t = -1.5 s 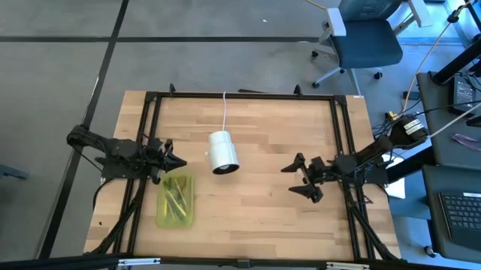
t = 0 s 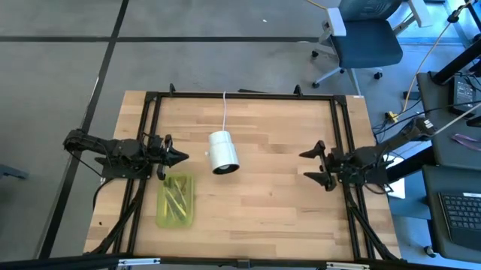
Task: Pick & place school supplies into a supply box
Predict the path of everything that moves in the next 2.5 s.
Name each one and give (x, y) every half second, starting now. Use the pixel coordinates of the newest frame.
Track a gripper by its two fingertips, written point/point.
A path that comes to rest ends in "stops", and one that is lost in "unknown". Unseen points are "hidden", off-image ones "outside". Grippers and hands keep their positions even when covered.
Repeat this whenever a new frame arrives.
robot's right gripper: (303, 173)/(299, 156) (308, 174)/(303, 157) (304, 150)/(311, 135) stops

